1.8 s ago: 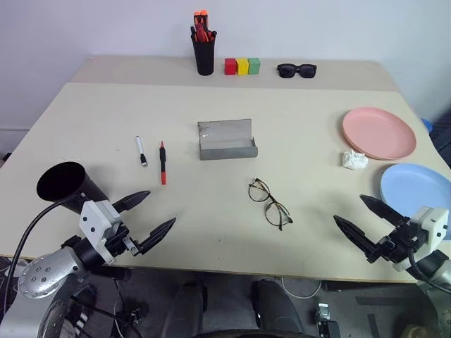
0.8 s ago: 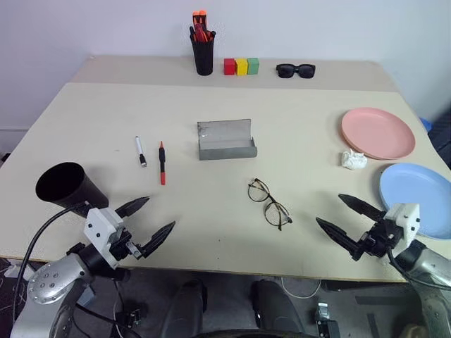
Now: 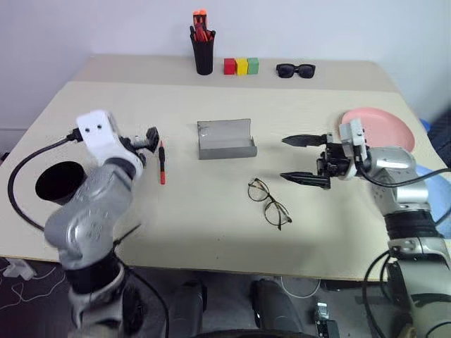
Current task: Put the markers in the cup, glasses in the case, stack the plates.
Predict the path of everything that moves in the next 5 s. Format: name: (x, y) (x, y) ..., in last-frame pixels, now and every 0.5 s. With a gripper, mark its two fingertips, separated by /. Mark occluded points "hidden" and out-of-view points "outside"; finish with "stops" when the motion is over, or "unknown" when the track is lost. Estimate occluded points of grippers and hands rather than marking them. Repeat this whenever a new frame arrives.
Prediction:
red and black marker: (162, 163) (162, 163) (162, 163) (162, 163) (163, 161) (174, 126) (102, 78) (47, 91) (15, 132) (11, 149) (21, 156)
left gripper: (116, 135)/(155, 128) (130, 144)/(163, 143) (143, 152)/(171, 158) (145, 159)/(168, 162) (156, 158)/(163, 156) (166, 115)/(173, 113) (94, 73)/(106, 72) (39, 88)/(53, 86) (8, 124)/(15, 118) (4, 140)/(9, 133) (12, 149)/(20, 143)
right gripper: (280, 175)/(281, 140) (277, 172)/(277, 138) (273, 170)/(273, 136) (271, 173)/(272, 139) (270, 173)/(271, 139) (268, 170)/(272, 136) (263, 187)/(265, 152) (258, 193)/(258, 158) (255, 190)/(252, 155) (251, 185)/(248, 149) (247, 181)/(244, 145)

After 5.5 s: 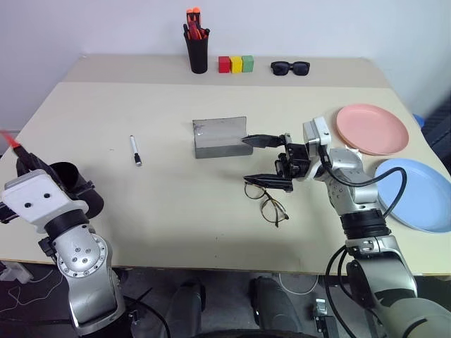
red and black marker: (30, 163) hidden (77, 196) (77, 196) (77, 196) (77, 196) hidden hidden hidden hidden (78, 193)
white marker with black cap: (135, 151) (135, 151) (135, 151) (135, 151) (135, 151) (135, 151) (130, 152) (105, 138) (76, 121) (46, 104) (23, 143)
left gripper: (19, 158)/(31, 153) (19, 135)/(57, 112) (45, 101)/(89, 70) (76, 121)/(114, 105) (104, 139)/(137, 133) (113, 150)/(144, 145) (122, 153)/(133, 149) (101, 140)/(109, 138) (73, 125)/(82, 122) (46, 109)/(56, 107) (19, 146)/(28, 141)

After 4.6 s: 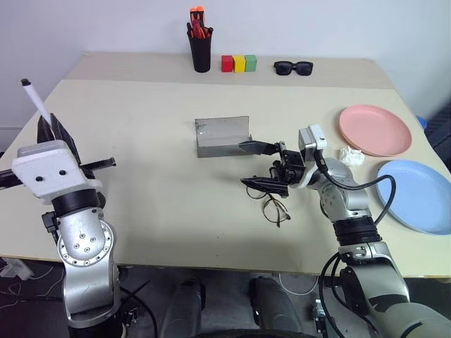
white marker with black cap: (42, 110) (18, 151) (43, 176) (68, 189) hidden hidden (71, 186) stops
gray glasses case: (222, 138) (222, 138) (222, 138) (223, 138) (227, 137) (227, 137) (227, 137) (223, 133) (228, 142) (230, 153) (239, 159)
left gripper: (42, 115)/(51, 113) (14, 153)/(23, 148) (8, 169)/(39, 156) (41, 148)/(93, 136) (137, 79)/(176, 92) (200, 108)/(209, 135) (209, 131)/(214, 158) (209, 142)/(211, 150) (212, 154)/(212, 159) (210, 166)/(210, 172) (217, 170)/(217, 176)
right gripper: (240, 180)/(237, 144) (241, 183)/(238, 147) (243, 187)/(241, 152) (255, 186)/(258, 155) (278, 182)/(297, 159) (300, 184)/(326, 161) (294, 177)/(321, 155) (295, 177)/(323, 155) (292, 175)/(319, 153) (289, 182)/(314, 159) (287, 183)/(311, 159)

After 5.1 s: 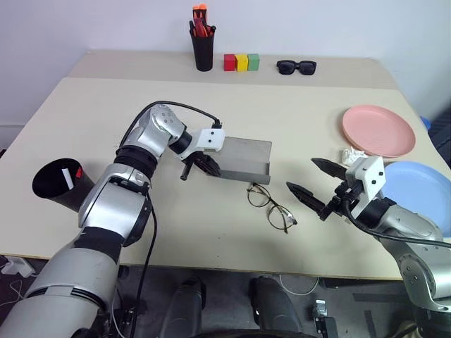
round-framed eyeglasses: (271, 207) (271, 207) (271, 207) (271, 207) (271, 207) (271, 207) (271, 207) (271, 207) (266, 211) (266, 208) (254, 158)
left gripper: (219, 170)/(219, 176) (225, 168)/(225, 173) (233, 170)/(234, 189) (240, 171)/(242, 204) (233, 178)/(239, 218) (209, 208)/(214, 249) (195, 207)/(203, 245) (197, 212)/(204, 254) (198, 211)/(204, 253) (198, 209)/(206, 251) (199, 205)/(209, 245)
right gripper: (286, 182)/(311, 158) (291, 187)/(316, 163) (291, 198)/(311, 173) (291, 209)/(307, 182) (282, 215)/(293, 188) (272, 218)/(277, 192) (269, 220)/(273, 194) (266, 223)/(271, 196) (268, 209)/(270, 205) (268, 207)/(270, 203) (260, 163)/(261, 157)

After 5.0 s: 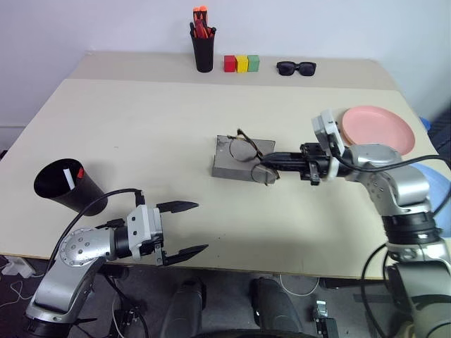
round-framed eyeglasses: (254, 158) (232, 137) (236, 143) (241, 155) (237, 162) stops
left gripper: (199, 205)/(209, 245) (196, 196)/(210, 234) (194, 199)/(209, 236) (194, 198)/(209, 235) (190, 166)/(211, 198) (191, 115)/(212, 134) (205, 104)/(209, 109) (214, 126)/(216, 131) (226, 138)/(228, 143) (224, 130)/(226, 136) (229, 126)/(232, 131)
right gripper: (260, 163)/(261, 157) (236, 144)/(237, 140) (240, 148)/(241, 143) (248, 164)/(248, 149) (254, 174)/(257, 145) (265, 177)/(277, 150) (274, 201)/(292, 176) (290, 206)/(314, 185) (292, 207)/(316, 185) (287, 200)/(311, 178) (286, 199)/(309, 177)

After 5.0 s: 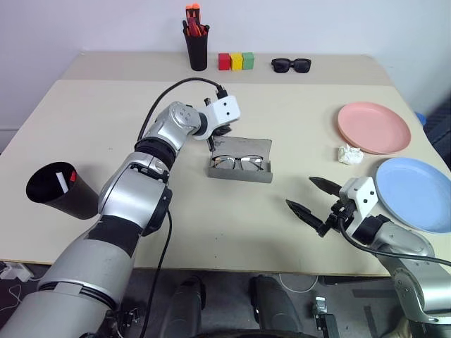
gray glasses case: (241, 159) (241, 159) (242, 164) (241, 169) (243, 171) (245, 172) (245, 172) (245, 172) (243, 172) stops
blue plate: (419, 196) (419, 196) (419, 196) (420, 196) (424, 199) (424, 199) (424, 199) (425, 197) (418, 172) (399, 122) (375, 125)
left gripper: (230, 125)/(232, 130) (239, 125)/(241, 130) (243, 139)/(244, 144) (245, 148)/(246, 154) (259, 131)/(263, 140) (291, 139)/(297, 173) (284, 158)/(279, 194) (279, 163)/(274, 199) (272, 161)/(270, 196) (261, 156)/(266, 190) (252, 150)/(259, 184)
right gripper: (285, 199)/(309, 177) (283, 195)/(305, 173) (283, 196)/(305, 173) (290, 192)/(314, 170) (318, 183)/(349, 165) (360, 206)/(397, 197) (365, 207)/(400, 198) (378, 201)/(396, 194) (382, 176)/(387, 172) (365, 132)/(369, 128) (353, 134)/(358, 130)

